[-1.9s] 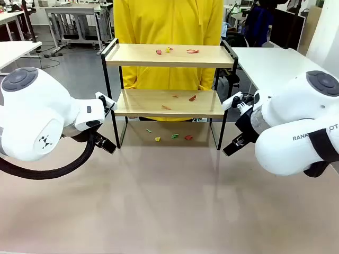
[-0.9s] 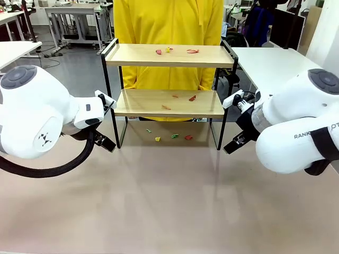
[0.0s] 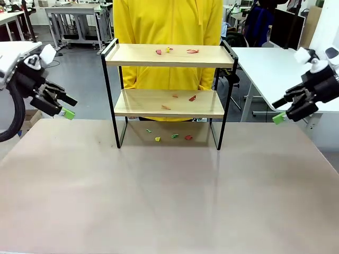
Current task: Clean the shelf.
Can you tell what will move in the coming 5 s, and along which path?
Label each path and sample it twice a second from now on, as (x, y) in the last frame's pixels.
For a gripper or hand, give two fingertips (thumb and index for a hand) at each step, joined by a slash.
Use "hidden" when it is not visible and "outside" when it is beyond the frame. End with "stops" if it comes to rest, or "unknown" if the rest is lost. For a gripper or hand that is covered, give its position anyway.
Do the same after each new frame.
robot's left gripper: (74, 116)/(75, 104) (75, 122)/(79, 108) (77, 112)/(79, 100) (74, 103)/(79, 93) (68, 104)/(71, 91) (61, 104)/(70, 91) (58, 100)/(69, 87) (55, 100)/(66, 87) stops
robot's right gripper: (272, 107)/(270, 119) (272, 111)/(273, 124) (273, 102)/(272, 113) (274, 90)/(278, 101) (279, 96)/(285, 107) (278, 97)/(284, 107) (273, 93)/(279, 103) stops

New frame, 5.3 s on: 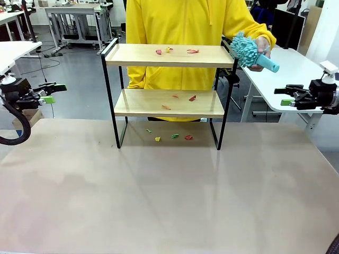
turquoise microfiber duster: (251, 53) (250, 55) (249, 55) (244, 54) stops
hand on the right: (261, 52)/(250, 68) (260, 54)/(249, 70) (258, 56)/(248, 71) (253, 54)/(243, 70) (249, 53)/(239, 69) (249, 53)/(239, 69) (250, 54)/(240, 70) stops
robot's right gripper: (274, 92)/(281, 101) (274, 92)/(281, 101) (274, 92)/(281, 101) (293, 80)/(298, 85) (331, 40)/(326, 41) (305, 39)/(295, 41) (319, 36)/(309, 37) (287, 38)/(267, 33) (272, 54)/(247, 49) (262, 73)/(244, 72) (261, 73)/(248, 73)

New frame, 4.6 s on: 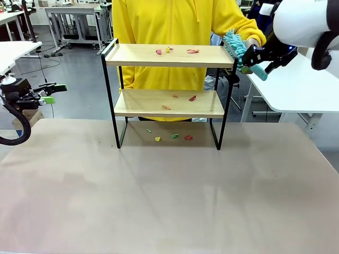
turquoise microfiber duster: (242, 54) (242, 53) (247, 57) (248, 60) (248, 61) (262, 76) (286, 101) (276, 130) (258, 160) (255, 164) (255, 164)
hand on the right: (251, 55)/(240, 71) (252, 55)/(242, 71) (256, 57)/(251, 74) outside outside outside outside outside outside outside outside
robot's right gripper: (265, 73)/(243, 71) (261, 73)/(250, 73) (263, 71)/(260, 71) (265, 75)/(262, 75) (265, 75)/(261, 75) (273, 76)/(269, 76) (336, 94)/(333, 95) outside (317, 135)/(320, 138) stops

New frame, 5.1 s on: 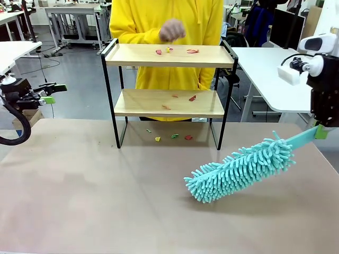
turquoise microfiber duster: (255, 164) (255, 164) (255, 164) (255, 164) (255, 164) (253, 162) (229, 144) (162, 84) (118, 28) (114, 31) (122, 15)
hand on the left: (180, 35)/(183, 36) (187, 36)/(191, 38) (194, 36)/(196, 39) (198, 38)/(197, 40) (197, 37)/(196, 39) (197, 36)/(196, 39) (195, 37)/(194, 39) (195, 38)/(195, 40) (194, 40)/(194, 43) (195, 41)/(195, 44) (195, 43)/(196, 46)
robot's right gripper: (315, 136)/(318, 138) (315, 136)/(318, 138) (315, 136)/(318, 138) (315, 136)/(318, 138) (315, 136)/(318, 138) (315, 136)/(318, 138) (302, 125)/(305, 127) (235, 88)/(234, 91) (168, 46)/(163, 48) (163, 46)/(158, 48) (153, 30)/(148, 31)

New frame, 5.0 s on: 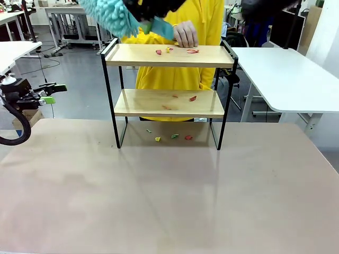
turquoise microfiber duster: (122, 15) (133, 15) (113, 36) (109, 42) (115, 52) (115, 52) (145, 49) (180, 48) (215, 47) (219, 48) (193, 43)
pink paper scrap: (158, 52) (158, 52) (158, 52) (158, 52) (158, 52) (158, 52) (160, 52) (176, 73) (191, 93) (196, 101) (196, 101)
yellow paper scrap: (168, 50) (168, 50) (168, 50) (168, 50) (168, 50) (168, 50) (168, 50) (192, 59) (215, 68) (217, 131) (218, 133)
small red paper scrap: (171, 49) (171, 49) (171, 49) (171, 49) (171, 49) (171, 49) (171, 49) hidden hidden (211, 127) (211, 127)
long red paper scrap: (193, 51) (193, 51) (193, 51) (193, 51) (193, 51) (193, 51) (193, 51) hidden hidden (235, 134) (235, 134)
hand on the left: (195, 43)/(196, 46) (194, 36)/(191, 40) (154, 91)/(148, 97) outside outside outside outside outside outside outside outside
robot's right gripper: (153, 30)/(148, 31) (141, 23)/(135, 24) (117, 45)/(111, 45) (106, 48)/(101, 47) (111, 62)/(106, 61) (111, 62)/(107, 62) (137, 57)/(133, 56) (183, 60)/(178, 59) (235, 65)/(230, 64) (237, 66)/(232, 66) (217, 54)/(211, 54)

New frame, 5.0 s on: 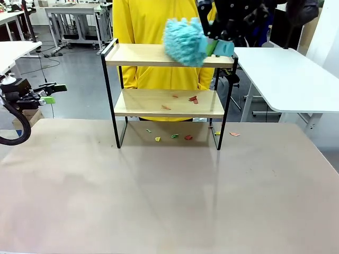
turquoise microfiber duster: (193, 43) (157, 68) (183, 134) (217, 181) stops
hand on the left: outside outside outside outside outside outside (159, 81)/(156, 84) (162, 89)/(158, 93) stops
robot's right gripper: (217, 54)/(211, 54) (204, 72)/(200, 73) (246, 128)/(244, 130) (276, 169)/(276, 172) (278, 174)/(277, 177) stops

